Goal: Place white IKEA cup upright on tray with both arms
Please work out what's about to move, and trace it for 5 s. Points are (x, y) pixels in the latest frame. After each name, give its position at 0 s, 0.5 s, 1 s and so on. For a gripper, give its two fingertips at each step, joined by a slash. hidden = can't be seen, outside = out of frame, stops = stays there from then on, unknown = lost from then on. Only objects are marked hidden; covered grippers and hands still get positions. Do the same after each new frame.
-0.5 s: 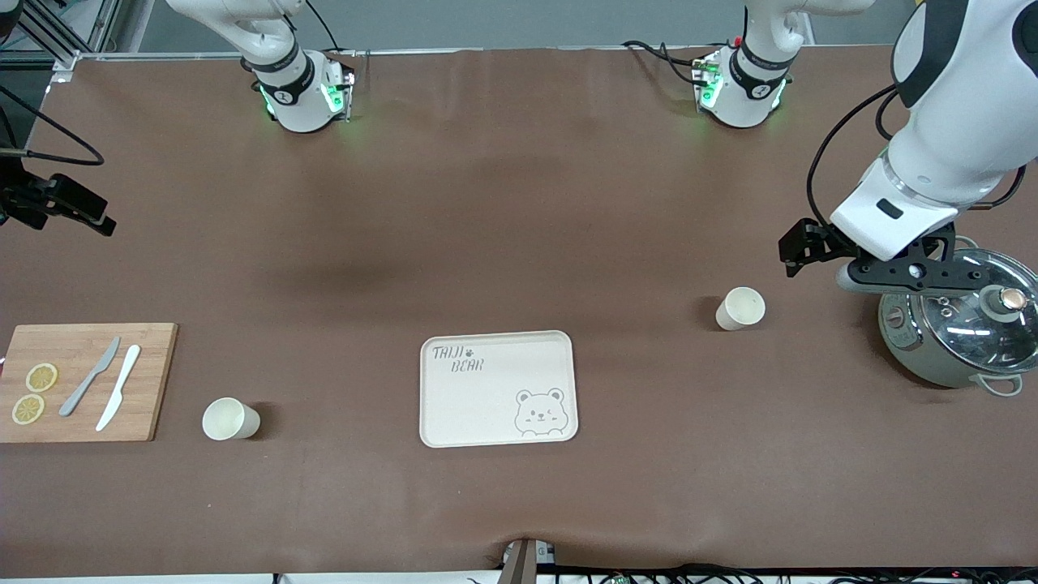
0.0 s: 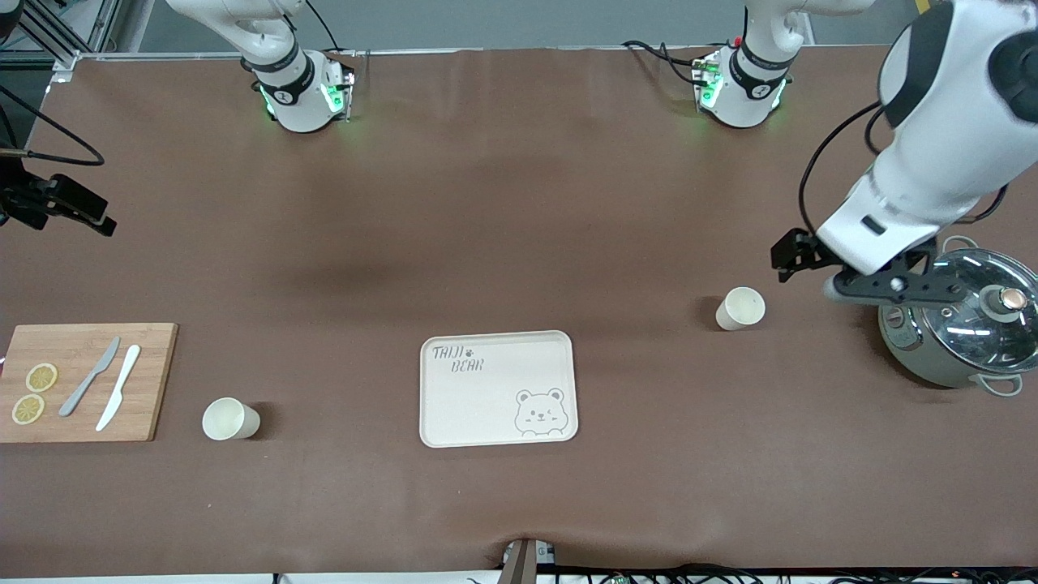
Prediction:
white cup: (230, 420) (230, 420) (230, 420) (230, 420) (230, 420) (230, 420) (230, 420) (232, 420) (239, 424) (258, 428) (307, 422)
white cup: (740, 308) (740, 308) (740, 308) (740, 308) (740, 308) (740, 308) (740, 308) (740, 308) (736, 314) (672, 330) (594, 353)
robot's left gripper: (781, 279)/(847, 284) (747, 300)/(801, 310) (757, 297)/(805, 310) (747, 298)/(794, 310) (746, 302)/(791, 313) (742, 303)/(786, 315) (738, 303)/(782, 315) (746, 310)/(770, 317) (754, 320)/(756, 321) (692, 333)/(695, 334) (609, 364)/(612, 364)
robot's right gripper: (50, 225)/(112, 231) (45, 235)/(108, 241) (104, 294)/(162, 298) (162, 349)/(215, 350) (190, 391)/(240, 391) (212, 419)/(260, 417) (224, 424)/(270, 422) (237, 424)/(264, 422) (248, 426)/(250, 426) (266, 432)/(267, 432) (312, 426)/(313, 426)

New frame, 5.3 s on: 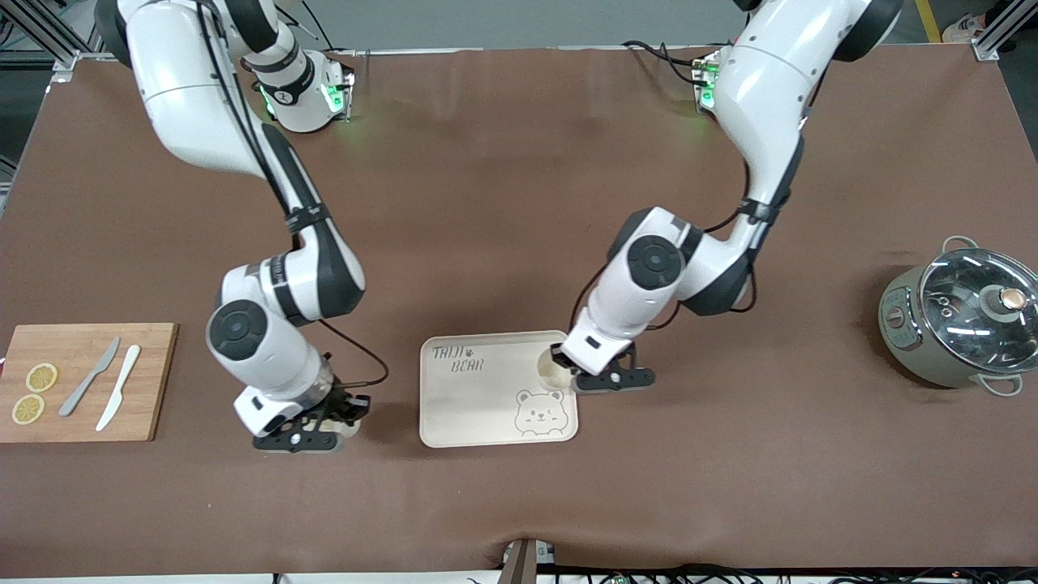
white cup: (337, 419) (374, 409) (410, 400) (441, 393) stops
white cup: (556, 363) (546, 363) (536, 362) (527, 362) stops
robot's left gripper: (573, 370)/(576, 370) (541, 366)/(543, 366) (541, 364)/(543, 364) (542, 364)/(546, 364) (531, 369)/(563, 365) (543, 380)/(584, 370) (611, 379)/(659, 380) (678, 388)/(729, 395) (704, 393)/(757, 398) (807, 349)/(869, 350) (899, 243)/(965, 246)
robot's right gripper: (346, 421)/(348, 421) (418, 408)/(420, 408) (443, 402)/(445, 402) (455, 394)/(456, 394) (442, 395)/(468, 396) (420, 396)/(463, 400) (349, 402)/(398, 413) (264, 412)/(315, 426) (174, 396)/(229, 409) (69, 363)/(129, 371) (27, 316)/(90, 322)

